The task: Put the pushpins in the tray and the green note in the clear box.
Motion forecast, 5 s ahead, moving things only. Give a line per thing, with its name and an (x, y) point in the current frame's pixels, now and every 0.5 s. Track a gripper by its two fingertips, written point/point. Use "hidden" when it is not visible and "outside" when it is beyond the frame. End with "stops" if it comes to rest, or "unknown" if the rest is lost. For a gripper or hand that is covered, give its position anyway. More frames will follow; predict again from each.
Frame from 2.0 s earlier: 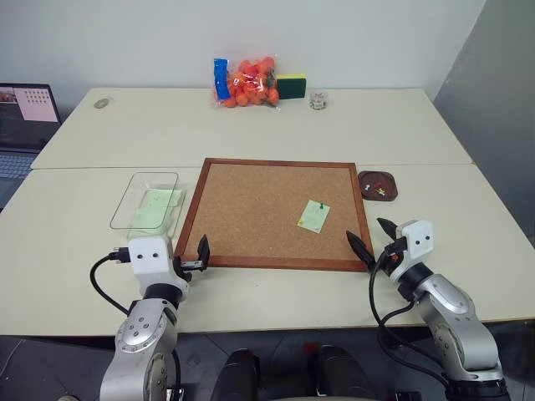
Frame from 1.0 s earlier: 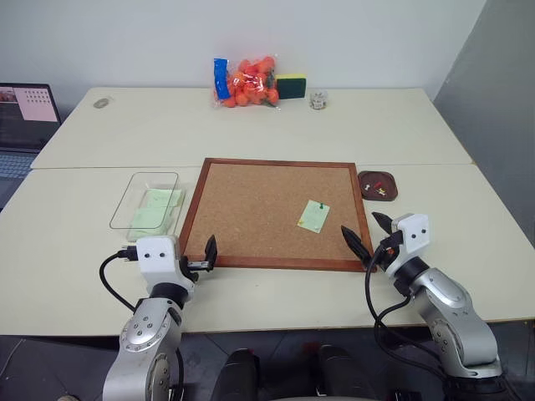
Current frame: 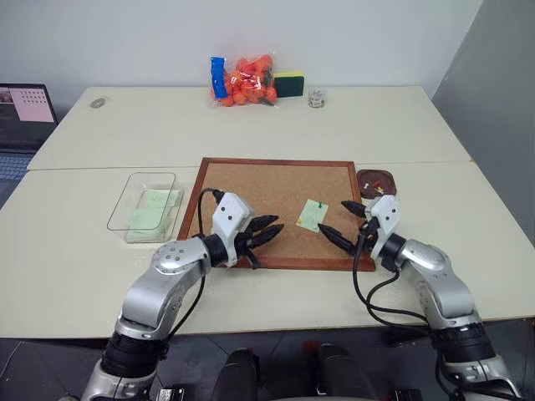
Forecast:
green pushpin: (320, 205) (324, 205) (324, 205) hidden hidden hidden hidden (323, 191) hidden hidden hidden
right gripper: (318, 223)/(341, 202) (309, 212)/(331, 192) (309, 209)/(323, 197) (315, 201)/(320, 198) (316, 203)/(322, 198) (316, 200)/(322, 195) (318, 195)/(322, 191) (323, 189)/(327, 185) (338, 183)/(349, 177) (353, 178)/(371, 169) (347, 187)/(369, 174)

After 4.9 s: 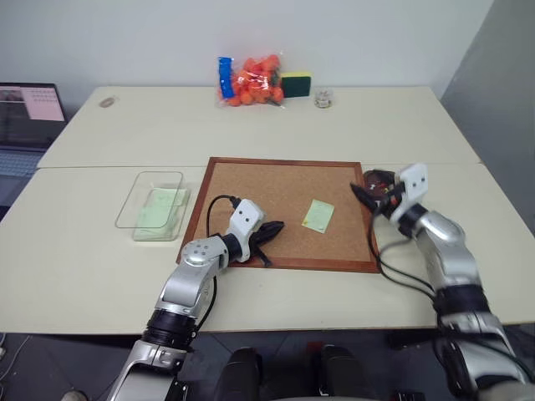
clear pushpin: (318, 223) (318, 223) (317, 223) (316, 221) (319, 211) hidden hidden hidden hidden hidden (376, 187)
right gripper: (350, 184)/(374, 170) (336, 199)/(351, 189) (321, 215)/(328, 209) (313, 222)/(315, 218) (315, 210)/(318, 207) (364, 174)/(367, 171) (375, 173)/(384, 169) (347, 192)/(363, 179) (316, 213)/(335, 194) (307, 217)/(319, 204) (299, 221)/(304, 214)

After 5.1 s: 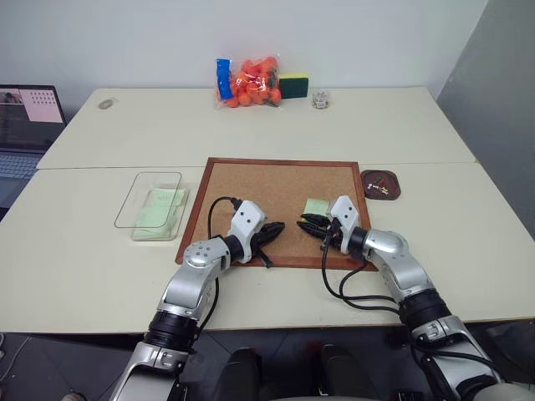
yellow pushpin: (303, 221) (303, 220) (302, 208) (303, 216) (299, 223) (298, 226) (295, 226) (297, 222) (303, 209) (304, 213) (305, 208)
green note: (315, 214) (317, 214) (315, 206) (318, 216) (314, 223) (312, 226) (309, 222) (296, 218) (295, 212) (295, 204) (292, 200)
left gripper: (284, 222)/(285, 225) (286, 222)/(286, 225) (288, 216)/(289, 221) (295, 203)/(298, 218) (304, 201)/(304, 225) (310, 214)/(308, 237) (307, 222)/(307, 226) (303, 220)/(303, 222) (300, 210)/(302, 214) (301, 203)/(301, 205) (299, 200)/(299, 202)
right gripper: (297, 222)/(301, 216) (300, 219)/(302, 216) (299, 207)/(301, 204) (301, 216)/(302, 213) (297, 223)/(299, 220) (295, 226)/(297, 222) (293, 226)/(294, 222) (295, 222)/(296, 220) (301, 208)/(303, 205) (303, 214)/(304, 210) (310, 206)/(312, 202)

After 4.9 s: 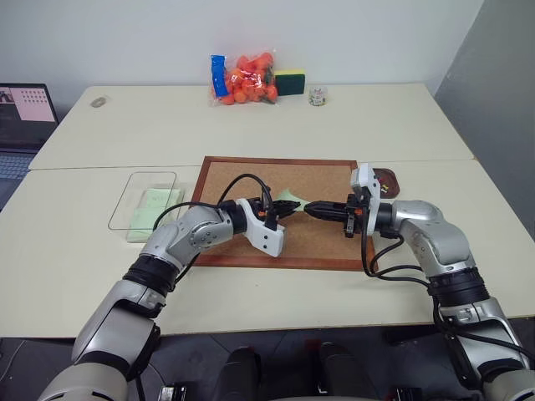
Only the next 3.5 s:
yellow pushpin: (305, 208) hidden hidden hidden hidden (374, 183) hidden hidden
green note: (293, 201) (288, 192) (284, 183) (303, 189) (290, 183) (252, 160) (195, 176) (160, 202)
left gripper: (300, 202)/(300, 205) (293, 190)/(294, 193) (286, 178)/(288, 182) (299, 188)/(305, 190) (284, 183)/(292, 185) (245, 162)/(252, 164) (181, 166)/(190, 166) (126, 174)/(150, 170)
right gripper: (303, 209)/(305, 206) (336, 193)/(338, 190) (369, 176)/(371, 174) (380, 169)/(383, 166) (363, 175)/(379, 161) (338, 187)/(357, 164) (318, 193)/(337, 167) (308, 195)/(327, 169)

